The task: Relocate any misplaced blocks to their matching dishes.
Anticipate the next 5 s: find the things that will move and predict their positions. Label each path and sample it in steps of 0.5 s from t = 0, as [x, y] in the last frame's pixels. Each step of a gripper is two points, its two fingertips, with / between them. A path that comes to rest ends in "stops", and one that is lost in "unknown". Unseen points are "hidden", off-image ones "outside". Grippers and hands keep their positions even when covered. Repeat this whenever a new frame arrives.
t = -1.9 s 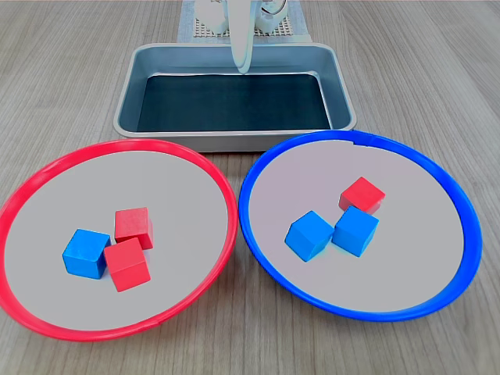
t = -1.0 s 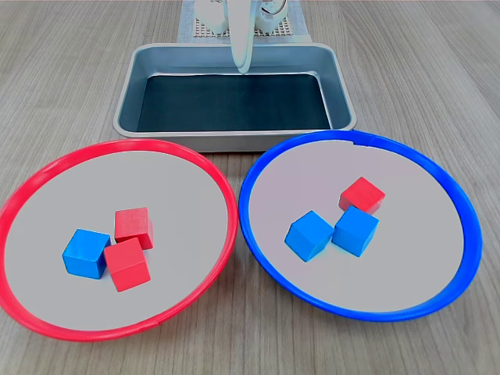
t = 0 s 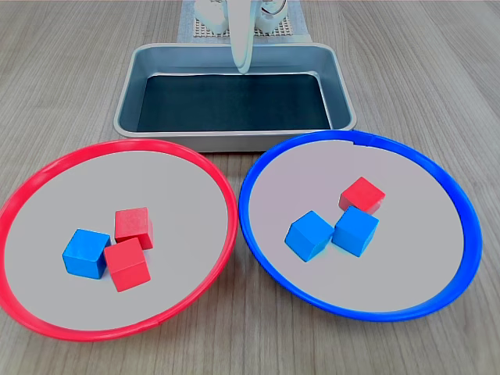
red cube: [362, 198] [362, 198] [362, 198] [362, 198] [362, 198] [362, 198] [361, 197] [356, 192] [351, 176] [240, 171] [157, 207]
white robot gripper: [244, 72]/[240, 66] [243, 67]/[239, 61] [240, 48]/[237, 42] outside outside outside [331, 188]/[393, 219] [332, 184]/[382, 211] [330, 169]/[373, 193] [226, 161]/[264, 189] [146, 189]/[185, 228]

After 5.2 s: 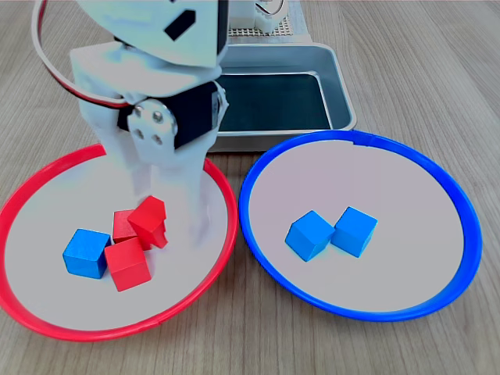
red cube: [150, 222] [166, 250] stops
blue cube: [87, 253] [87, 253] [87, 253] [87, 253] [87, 253] [87, 253] [87, 253] [87, 253] [89, 248] [82, 228] [185, 176]
white robot gripper: [137, 202]/[180, 245] [118, 199]/[161, 215] [48, 196]/[73, 154] [46, 206]/[94, 156] [56, 246]/[99, 184] [77, 271]/[103, 208] [58, 279]/[96, 220] [64, 285]/[98, 222] [70, 280]/[97, 226] [63, 253]/[88, 212] [177, 201]/[189, 161]

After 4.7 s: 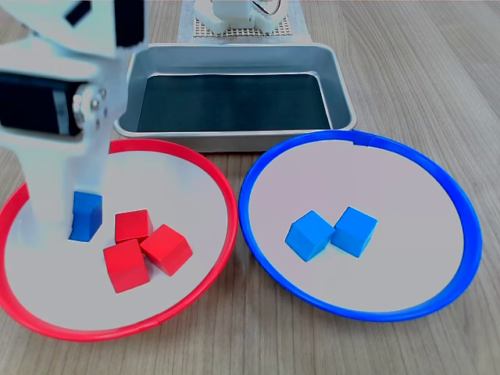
blue cube: [77, 216] [240, 159] [291, 170] [319, 186] [314, 211] [312, 216] stops
blue cube: [309, 236] [309, 236] [309, 236] [311, 239] [315, 248] stops
white robot gripper: [56, 238]/[84, 200] [236, 184]/[244, 148] [276, 179]/[306, 177] [302, 166]/[348, 183] [304, 140]/[358, 153] [283, 103]/[319, 108] [255, 63]/[268, 60] [240, 47]/[238, 39] [238, 66]/[234, 59] [234, 70]/[230, 63] [233, 70]/[228, 63]

